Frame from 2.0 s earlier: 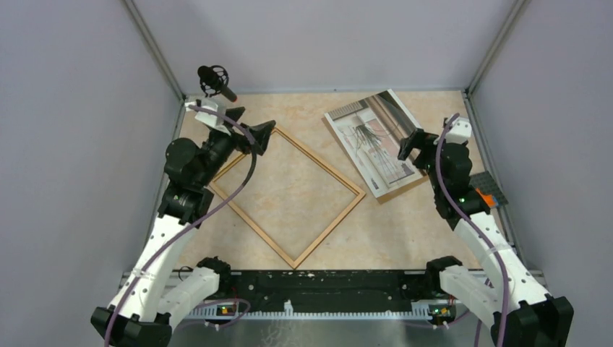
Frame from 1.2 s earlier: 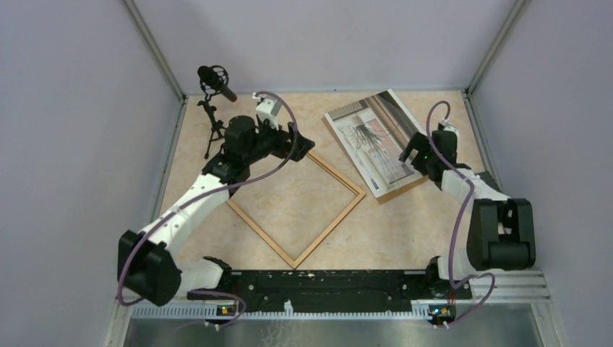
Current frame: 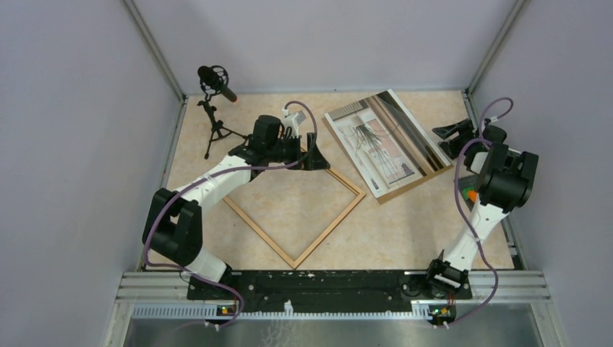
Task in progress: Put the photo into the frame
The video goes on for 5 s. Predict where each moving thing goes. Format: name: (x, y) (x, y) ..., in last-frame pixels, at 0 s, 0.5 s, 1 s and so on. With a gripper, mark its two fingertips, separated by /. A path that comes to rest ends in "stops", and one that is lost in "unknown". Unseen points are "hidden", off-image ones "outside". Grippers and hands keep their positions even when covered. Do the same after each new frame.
robot's left gripper: (312, 165)/(329, 165) (313, 165)/(329, 165) (309, 162)/(327, 163) (281, 131)/(305, 137) (250, 125)/(277, 129) (240, 123)/(269, 126) (257, 126)/(283, 131) (261, 128)/(287, 133) stops
robot's right gripper: (433, 130)/(438, 142) (431, 133)/(431, 133) (435, 124)/(435, 124) (416, 82)/(416, 82) (359, 63)/(359, 63) (352, 112)/(352, 112) (378, 164)/(378, 164) (364, 184)/(369, 187) (370, 186)/(370, 186) (374, 173)/(374, 173) (391, 171)/(391, 171)

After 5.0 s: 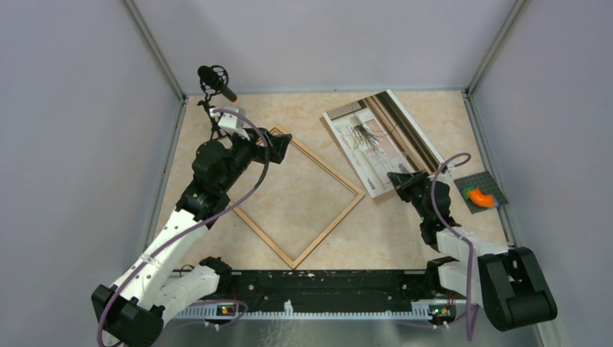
robot's left gripper: (265, 129)/(290, 134) (266, 129)/(290, 135) (266, 129)/(291, 135) (268, 131)/(293, 136) (270, 131)/(294, 137) (270, 132)/(294, 137) (271, 132)/(295, 137) (270, 161)/(294, 160) (264, 201)/(288, 191) (266, 212)/(288, 203) (267, 201)/(290, 193)
robot's right gripper: (390, 173)/(390, 173) (371, 185)/(382, 197) (381, 170)/(405, 176) (362, 153)/(374, 156) (349, 167)/(354, 170) (349, 173)/(349, 173) (348, 170)/(348, 170) (344, 163)/(344, 163) (338, 171)/(340, 173) (327, 177)/(331, 179) (319, 173)/(319, 173)

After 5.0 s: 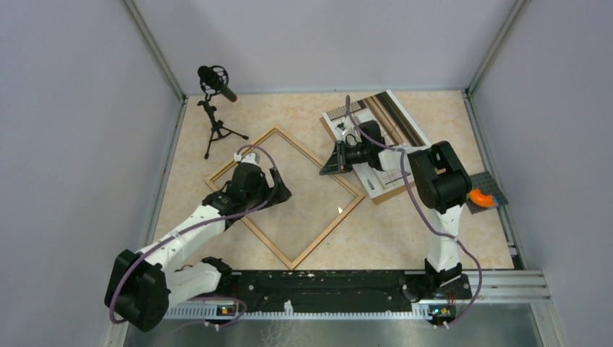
robot's left gripper: (267, 201)/(290, 194) (264, 179)/(287, 173) (260, 178)/(284, 172) (259, 177)/(282, 171) (258, 177)/(282, 171) (259, 177)/(282, 171) (257, 175)/(281, 170) (256, 174)/(280, 170) (256, 175)/(280, 171) (252, 171)/(277, 167) (242, 215)/(265, 201)
robot's right gripper: (319, 173)/(319, 173) (318, 172)/(318, 172) (317, 164)/(317, 164) (317, 166)/(317, 166) (316, 168)/(316, 168) (316, 169)/(317, 169) (315, 169)/(322, 170) (321, 175)/(329, 174) (326, 178)/(340, 175) (328, 172)/(342, 169) (326, 178)/(337, 175)

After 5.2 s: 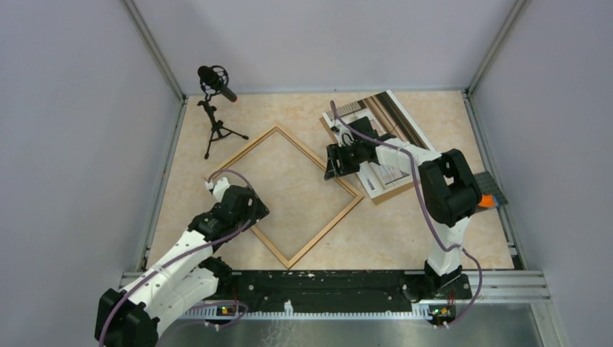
robot's right gripper: (325, 178)/(336, 176) (324, 181)/(334, 179) (345, 185)/(355, 185) (348, 187)/(357, 187) (342, 187)/(351, 187) (334, 195)/(341, 195) (347, 189)/(356, 190) (353, 190)/(362, 191) (348, 191)/(356, 192) (348, 193)/(354, 197) (355, 193)/(362, 196)

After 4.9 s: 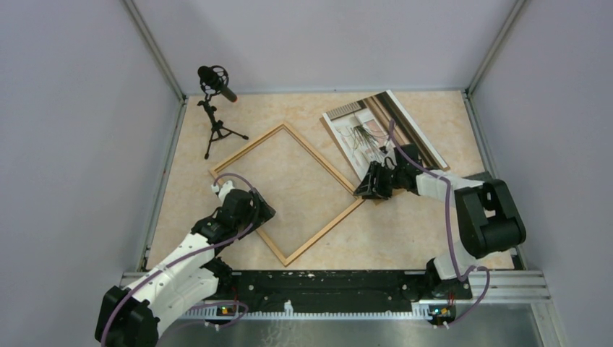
robot's right gripper: (355, 193)/(362, 196) (352, 192)/(358, 195) (357, 189)/(363, 193) (355, 192)/(360, 196) (354, 193)/(360, 196) (355, 192)/(361, 196) (356, 190)/(362, 194) (354, 191)/(359, 195) (349, 188)/(354, 192) (342, 182)/(345, 187) (339, 183)/(341, 186)

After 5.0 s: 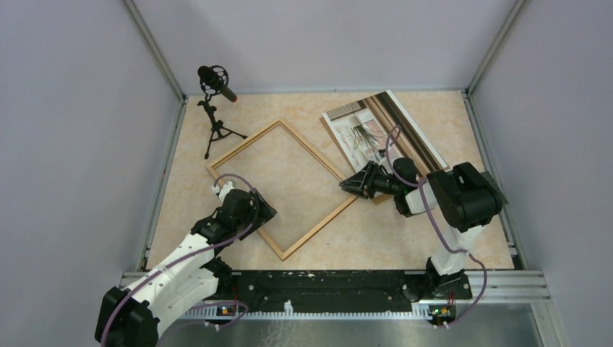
robot's left gripper: (255, 226)/(275, 211) (261, 222)/(279, 208) (260, 213)/(280, 203) (234, 172)/(257, 161) stops
robot's right gripper: (339, 183)/(341, 187) (324, 188)/(326, 192) (317, 190)/(320, 195) (316, 190)/(319, 195) (315, 187)/(317, 192) (314, 182)/(314, 187) (313, 179)/(313, 183) (314, 177)/(314, 180) (313, 174)/(313, 177) stops

